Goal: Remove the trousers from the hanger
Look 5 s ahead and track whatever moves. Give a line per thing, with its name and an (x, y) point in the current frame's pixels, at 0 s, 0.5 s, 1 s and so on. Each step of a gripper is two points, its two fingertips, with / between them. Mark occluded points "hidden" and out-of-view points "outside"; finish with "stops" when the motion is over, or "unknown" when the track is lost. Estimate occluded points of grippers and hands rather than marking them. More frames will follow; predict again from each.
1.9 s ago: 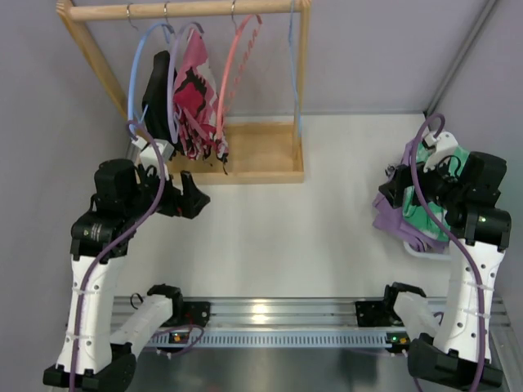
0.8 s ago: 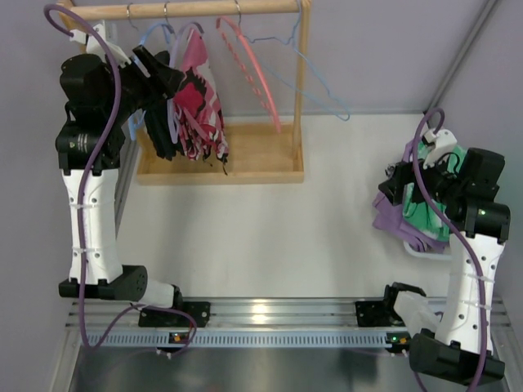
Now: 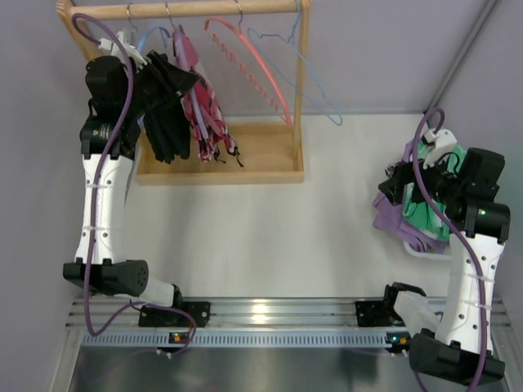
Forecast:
pink camouflage trousers: (203, 102) (202, 100) (201, 100) (201, 100) (202, 100) (203, 95) (199, 116) (205, 149) (205, 152) (204, 149) (204, 154)
lilac plastic hanger: (189, 80) (196, 77) (187, 79) (188, 79) (188, 78) (186, 76) (180, 101) (186, 128) (185, 128) (182, 125) (185, 131)
robot's left gripper: (188, 82)/(197, 78) (199, 74)/(203, 69) (201, 72)/(206, 67) (206, 72)/(206, 71) (206, 70)/(207, 69) (204, 60)/(204, 59) (199, 92)/(199, 91) (206, 123)/(206, 122) (204, 117)/(204, 116) (200, 106)/(199, 105) (203, 115)/(202, 113)
robot's right gripper: (380, 186)/(409, 178) (381, 186)/(409, 178) (380, 186)/(409, 178) (380, 187)/(408, 180) (380, 187)/(408, 180) (380, 186)/(408, 179) (380, 179)/(409, 169) (351, 160)/(379, 141) (275, 189)/(298, 161) (220, 203)/(241, 172) (199, 181)/(225, 151)

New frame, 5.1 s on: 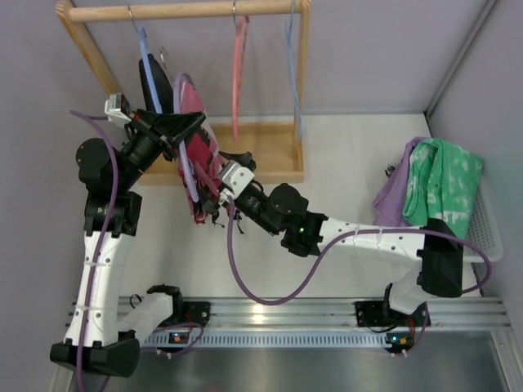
pink camouflage trousers: (204, 155) (206, 157) (206, 157) (204, 157) (205, 157) (205, 157) (206, 156) (209, 156) (210, 155) (212, 154) (215, 153)
robot's right gripper: (193, 183)/(218, 154) (202, 169)/(219, 152) (206, 163)/(224, 146) (197, 171)/(217, 149) (194, 177)/(215, 152) (195, 172)/(214, 152) (198, 165)/(215, 148) (204, 166)/(222, 147) (206, 164)/(224, 146) (217, 154)/(217, 154) (223, 142)/(223, 142)

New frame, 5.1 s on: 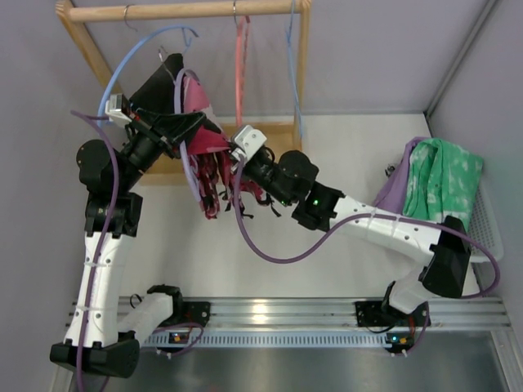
pink camouflage trousers: (216, 153) (207, 154) (206, 151) (207, 152) (210, 153) (216, 155) (230, 164) (231, 168) (231, 139) (293, 97) (403, 147)
lilac plastic hanger: (188, 131) (185, 130) (184, 128) (184, 128) (187, 130) (191, 134) (197, 147) (200, 159) (200, 164) (200, 178) (198, 183)
robot's left gripper: (203, 115)/(202, 113) (202, 111)/(202, 110) (202, 109)/(201, 108) (202, 109)/(201, 108) (203, 109)/(202, 108) (205, 119)/(205, 118) (210, 141)/(210, 140) (212, 153)/(212, 152) (213, 161)/(214, 160) (218, 180)/(219, 179) (221, 186)/(222, 185)
robot's right gripper: (223, 144)/(223, 143) (203, 161)/(207, 155) (190, 154)/(197, 146) (193, 151)/(202, 143) (196, 145)/(198, 143) (208, 140)/(209, 139) (218, 146)/(218, 146) (227, 135)/(228, 135) (234, 102)/(235, 101) (290, 30)/(292, 29) outside

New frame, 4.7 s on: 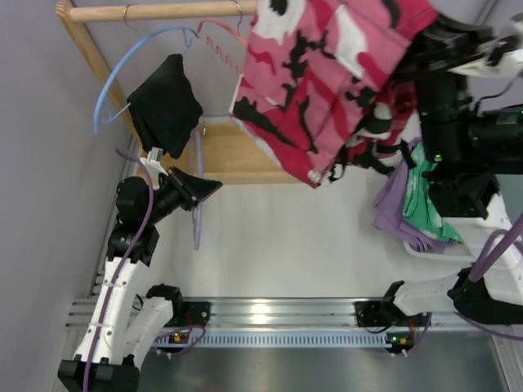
pink camouflage trousers: (327, 82) (455, 191) (459, 215) (447, 194) (448, 186) (443, 187) stops
lilac plastic hanger: (198, 186) (198, 181) (199, 177) (196, 168) (195, 147) (200, 110) (210, 81) (219, 72) (222, 76) (204, 81) (206, 80)
robot's left gripper: (219, 184)/(220, 183) (221, 183)/(222, 183) (222, 179)/(223, 179) (220, 173)/(221, 172) (219, 152)/(220, 152) (227, 111)/(227, 110) (234, 73)/(235, 72) (241, 68)/(242, 67) (235, 73)/(242, 68) (199, 104)/(220, 101) (173, 156)/(204, 160)
robot's right gripper: outside outside outside (491, 150)/(492, 150) (469, 139)/(470, 139) (450, 141)/(472, 143) (439, 133)/(477, 134) (438, 126)/(478, 127) (435, 118)/(478, 117) (423, 120)/(465, 116) (402, 138)/(438, 130)

